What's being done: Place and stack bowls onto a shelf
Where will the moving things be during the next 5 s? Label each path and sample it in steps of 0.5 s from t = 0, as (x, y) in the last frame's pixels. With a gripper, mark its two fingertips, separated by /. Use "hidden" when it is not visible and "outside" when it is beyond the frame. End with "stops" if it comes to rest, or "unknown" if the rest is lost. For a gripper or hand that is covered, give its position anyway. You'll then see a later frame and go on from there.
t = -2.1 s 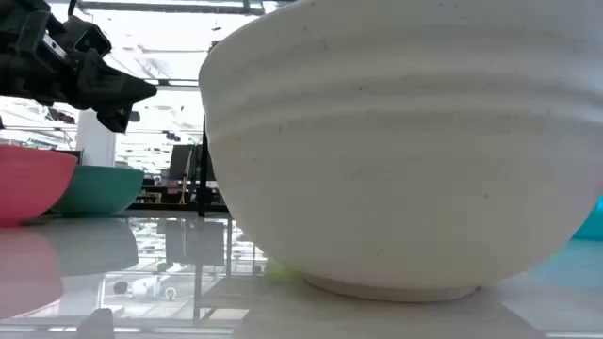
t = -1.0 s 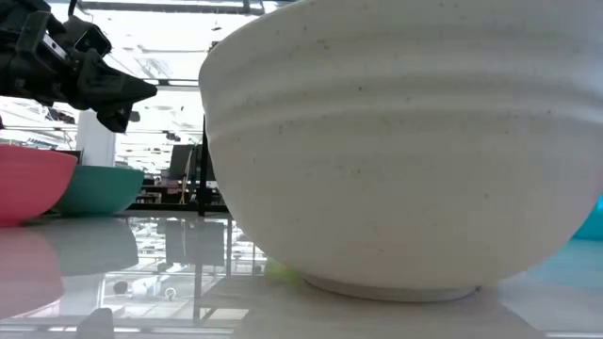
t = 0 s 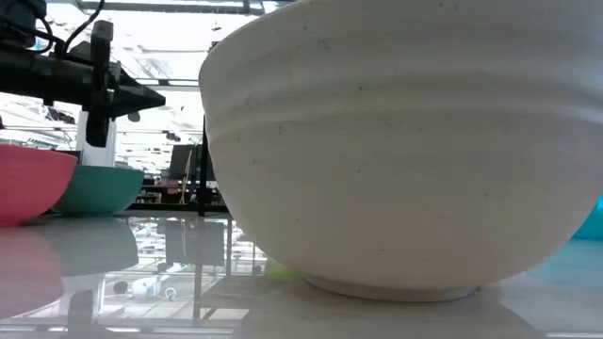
black gripper: (165, 102)/(164, 98) (187, 90)/(186, 87) (220, 77)/(214, 77) (236, 87)/(223, 92) (252, 87)/(234, 94) (247, 96)/(230, 102) (243, 102)/(227, 107) (243, 102)/(227, 107) (243, 102)/(227, 107) (247, 98)/(231, 104) (249, 93)/(233, 100)

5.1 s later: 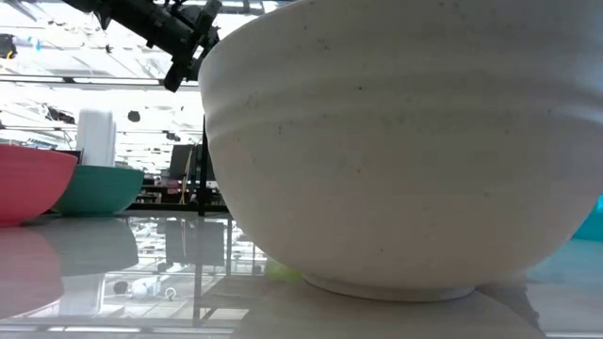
black gripper: (250, 92)/(234, 99) (262, 73)/(244, 80) (270, 42)/(250, 51) (278, 15)/(257, 22) (288, 24)/(268, 31) (298, 33)/(279, 39) (306, 40)/(287, 46) (306, 44)/(287, 50) (298, 63)/(280, 68) (281, 77)/(263, 82) (265, 81)/(247, 87)

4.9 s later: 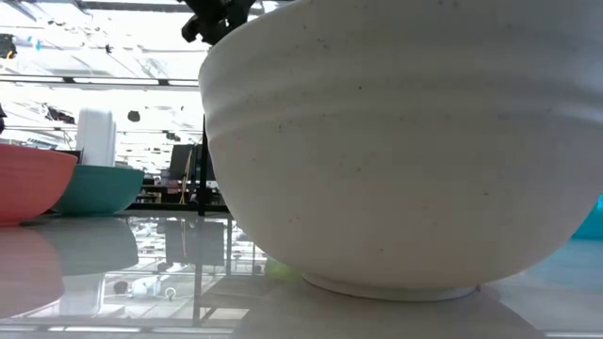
black gripper: (266, 80)/(248, 86) (261, 85)/(243, 90) (257, 89)/(239, 95) (255, 93)/(237, 99) (254, 96)/(236, 102) (253, 97)/(236, 103) (253, 98)/(236, 103) (262, 95)/(244, 101) (281, 87)/(263, 93) (298, 79)/(280, 84) (314, 67)/(296, 73)

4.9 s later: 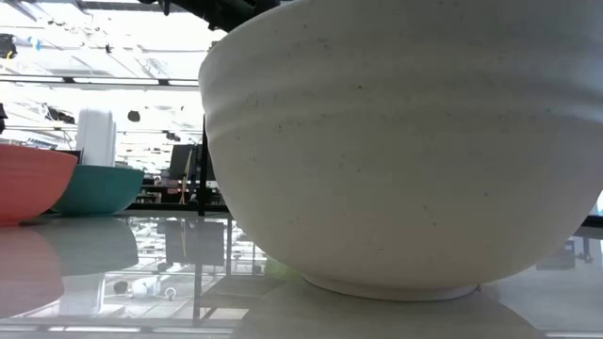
black gripper: (312, 69)/(294, 74) (324, 61)/(306, 67) (341, 52)/(323, 57) (346, 53)/(329, 59) (349, 55)/(331, 60) (347, 58)/(329, 63) (346, 61)/(328, 66) (341, 73)/(323, 78) (330, 95)/(312, 100) (322, 112)/(305, 118) (319, 120)/(301, 126)

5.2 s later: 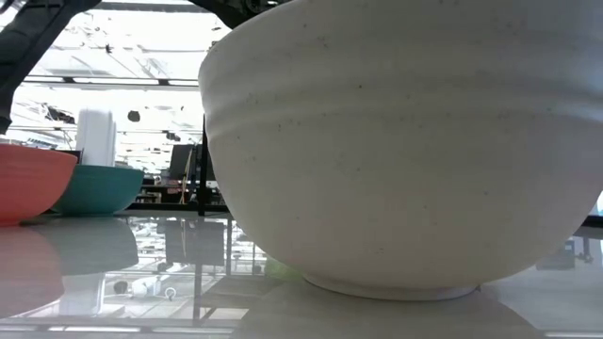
black gripper: (318, 122)/(301, 128) (312, 123)/(301, 127) (308, 120)/(301, 123) (305, 115)/(301, 117) (298, 118)/(294, 119) (297, 115)/(293, 117) (293, 124)/(289, 126) (293, 130)/(289, 132) (296, 131)/(286, 134) (302, 120)/(287, 124) (308, 102)/(292, 107)

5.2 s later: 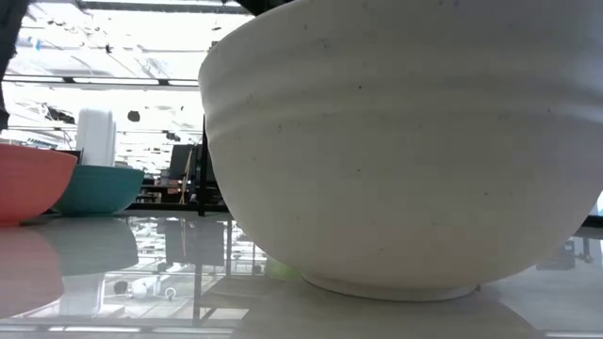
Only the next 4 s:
black gripper: (310, 95)/(294, 100) (300, 84)/(284, 89) (287, 75)/(271, 80) (279, 73)/(263, 78) (280, 73)/(264, 78) (280, 69)/(264, 73) (288, 66)/(272, 71) (313, 58)/(297, 63) (343, 47)/(327, 52)

